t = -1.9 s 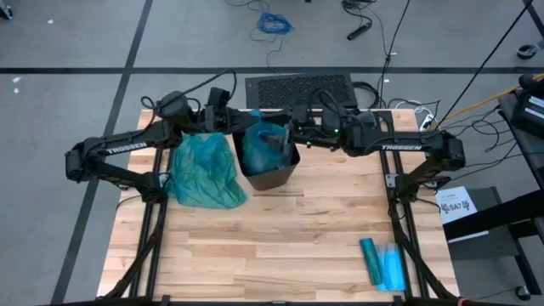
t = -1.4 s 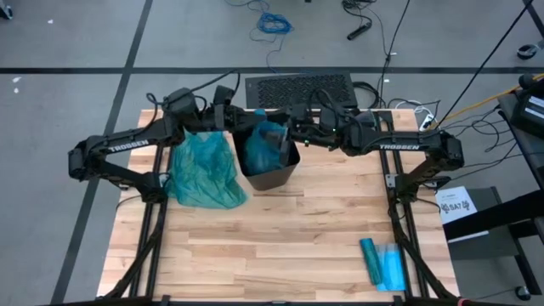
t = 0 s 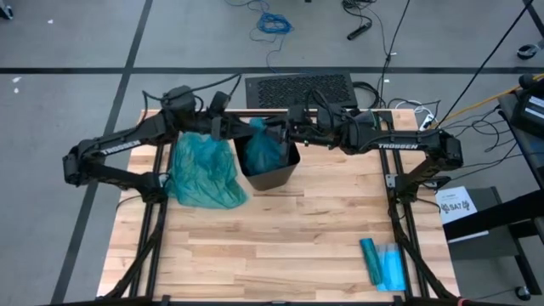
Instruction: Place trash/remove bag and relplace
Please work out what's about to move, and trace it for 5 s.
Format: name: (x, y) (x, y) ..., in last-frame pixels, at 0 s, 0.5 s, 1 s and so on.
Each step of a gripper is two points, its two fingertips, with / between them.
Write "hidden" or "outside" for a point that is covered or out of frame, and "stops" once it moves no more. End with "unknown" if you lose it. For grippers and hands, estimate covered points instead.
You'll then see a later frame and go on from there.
filled teal trash bag: (264, 148) (266, 142) (277, 123) (303, 102) (342, 93) (350, 120) (349, 145) (345, 154) (341, 162) stops
robot's left gripper: (259, 128)/(258, 129) (242, 123)/(240, 124) (229, 127)/(229, 129) (226, 131)/(227, 134) (213, 133)/(215, 136) (193, 134)/(195, 137) (193, 135)/(195, 138) (193, 136)/(195, 138) (191, 137)/(194, 139) (190, 134)/(193, 136) (193, 133)/(197, 135)
robot's right gripper: (257, 126)/(257, 126) (259, 117)/(259, 117) (273, 78)/(273, 78) (294, 33)/(294, 33) (346, 20)/(346, 20) (375, 67)/(375, 67) (363, 103)/(363, 103) (362, 129)/(362, 129) (350, 143)/(350, 143) (352, 142)/(355, 142) (352, 148)/(358, 149)

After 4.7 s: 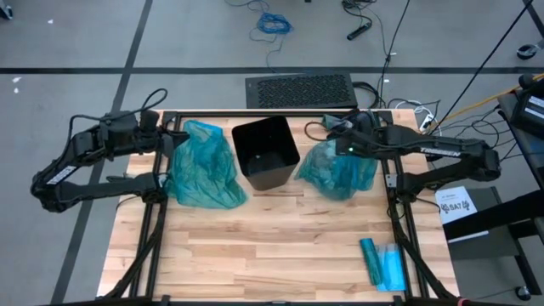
robot's left gripper: (190, 133)/(193, 135) (195, 133)/(199, 134) (198, 133)/(202, 135) (198, 133)/(202, 135) (201, 148)/(203, 153) (197, 166)/(199, 171) (211, 150)/(216, 152) (212, 140)/(219, 142) (210, 124)/(219, 125) (210, 134)/(218, 136) (220, 144)/(220, 144)
robot's right gripper: (351, 144)/(357, 145) (355, 145)/(360, 147) (381, 132)/(384, 132) (350, 134)/(352, 134) (324, 167)/(324, 167) (320, 186)/(320, 186) (314, 190)/(314, 190) stops

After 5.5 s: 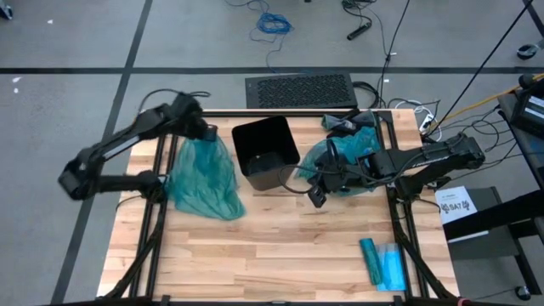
empty teal trash bag: (203, 176) (202, 147) (191, 118) (222, 134) (253, 150) (262, 149) (265, 145) (262, 139) (258, 134) stops
robot's left gripper: (209, 133)/(209, 133) (191, 112)/(191, 112) (180, 78)/(180, 78) (188, 47)/(188, 47) (250, 80)/(250, 80) (274, 91)/(274, 91) (245, 81)/(245, 81) (223, 85)/(223, 85) (230, 88)/(230, 88) (238, 95)/(238, 95) (242, 103)/(242, 103)
robot's right gripper: (309, 181)/(309, 181) (306, 169)/(306, 169) (301, 164)/(301, 164) (301, 165)/(301, 165) (314, 148)/(314, 148) (321, 144)/(321, 144) (319, 151)/(319, 151) (312, 145)/(312, 145) (283, 151)/(283, 151) (255, 132)/(255, 132) (250, 140)/(250, 140)

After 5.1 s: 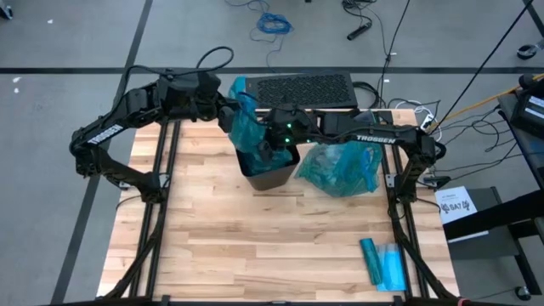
empty teal trash bag: (255, 136) (258, 134) (260, 134) (256, 136) (258, 138) (262, 141) (266, 144) stops
robot's left gripper: (242, 103)/(242, 103) (240, 101)/(240, 101) (236, 94)/(236, 94) (243, 105)/(243, 105) (250, 115)/(250, 115) (256, 119)/(256, 119) (269, 134)/(269, 134) (281, 131)/(281, 131) (272, 145)/(272, 145) (270, 146)/(270, 146) (268, 147)/(269, 150)
robot's right gripper: (254, 140)/(254, 140) (269, 141)/(269, 141) (288, 143)/(288, 143) (255, 145)/(255, 145) (270, 144)/(270, 144) (298, 143)/(298, 143) (297, 142)/(297, 142) (315, 130)/(315, 130) (316, 130)/(316, 130) (294, 134)/(294, 134) (289, 140)/(290, 138)

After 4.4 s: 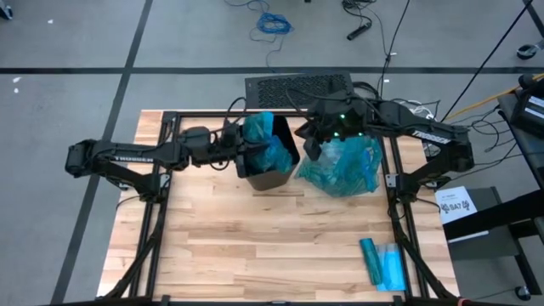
robot's left gripper: (269, 145)/(269, 145) (268, 147)/(268, 149) (262, 149)/(262, 153) (246, 134)/(246, 137) (235, 135)/(236, 137) (228, 130)/(229, 130) (244, 136)/(245, 136) (252, 131)/(254, 132) (239, 139)/(243, 139) (223, 147)/(224, 147) (214, 144)/(215, 144)
robot's right gripper: (297, 133)/(297, 133) (294, 139)/(296, 137) (282, 144)/(284, 141) (281, 137)/(282, 134) (283, 136)/(284, 132) (290, 132)/(292, 127) (296, 135)/(297, 131) (296, 137)/(297, 132) (296, 138)/(296, 134) (284, 142)/(284, 137) (266, 145)/(267, 138)

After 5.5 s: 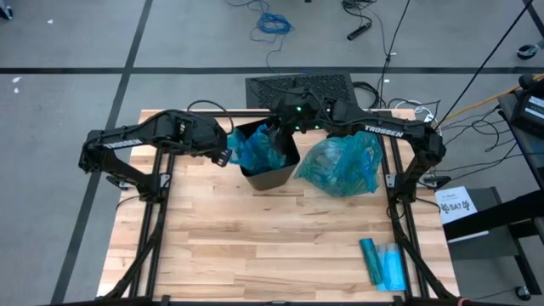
empty teal trash bag: (257, 150) (257, 150) (266, 143) (269, 142) (266, 148) (263, 153) (264, 155) (269, 157) (273, 160) (271, 160) (268, 160)
robot's left gripper: (213, 144)/(214, 144) (214, 143)/(214, 144) (213, 143)/(214, 144) (213, 141)/(214, 141) (212, 140)/(213, 141) (213, 147)/(214, 148) (216, 155)/(217, 156) (220, 158)/(223, 164) (219, 158)/(224, 164) (222, 154)/(226, 161) (229, 145)/(232, 148)
robot's right gripper: (262, 130)/(267, 120) (261, 140)/(266, 133) (280, 124)/(280, 124) (316, 142)/(316, 142) (319, 161)/(319, 161) (308, 171)/(308, 171) (305, 167)/(306, 166) (312, 178)/(316, 171) (322, 174)/(326, 167) (334, 165)/(336, 161) (295, 144)/(295, 144)

